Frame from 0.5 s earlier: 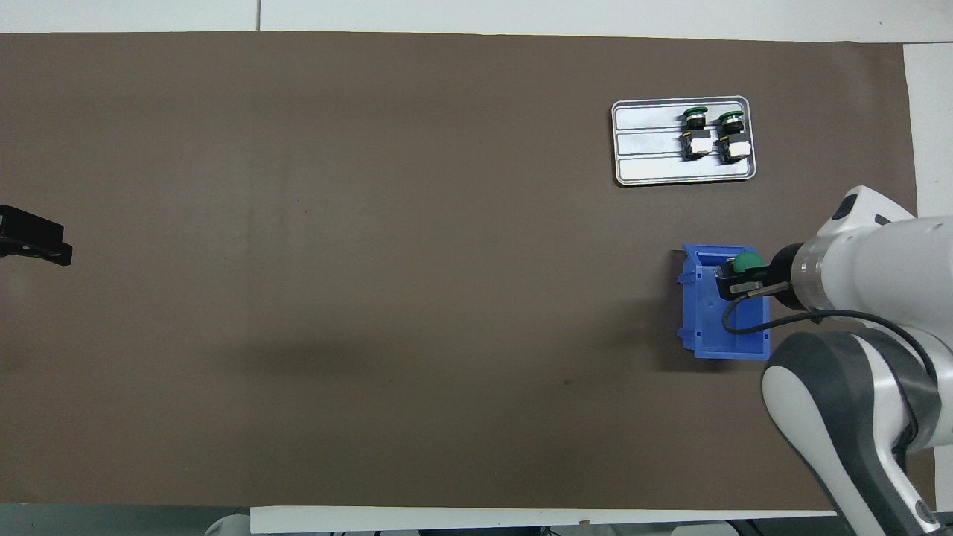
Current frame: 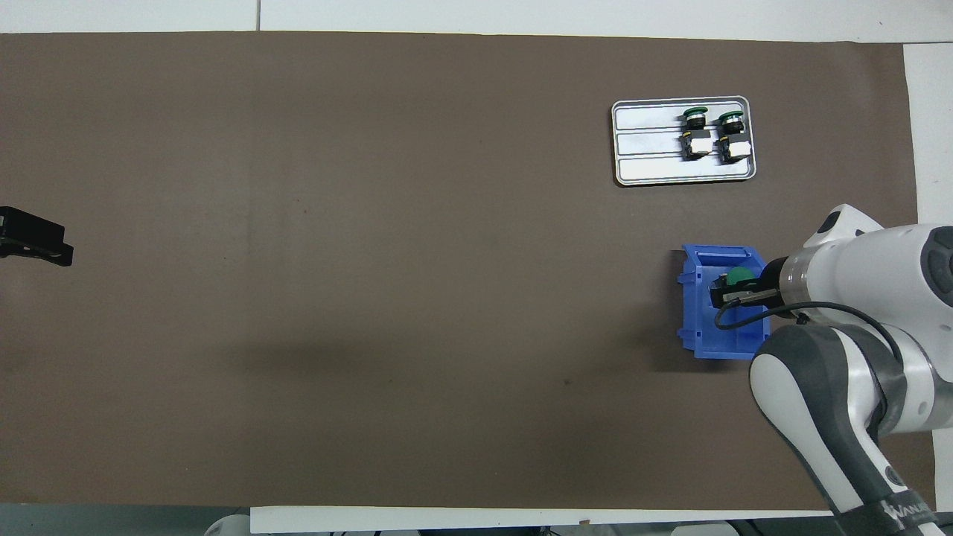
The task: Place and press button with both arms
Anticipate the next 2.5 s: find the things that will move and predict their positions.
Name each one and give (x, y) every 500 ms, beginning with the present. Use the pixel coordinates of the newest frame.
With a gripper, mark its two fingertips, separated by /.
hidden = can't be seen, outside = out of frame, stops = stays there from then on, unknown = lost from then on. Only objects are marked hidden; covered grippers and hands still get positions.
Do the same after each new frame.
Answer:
robot's right gripper: (743, 289)/(721, 293) (741, 289)/(721, 292) (741, 289)/(720, 293) (754, 285)/(714, 292) (832, 253)/(764, 265) (945, 220)/(861, 230)

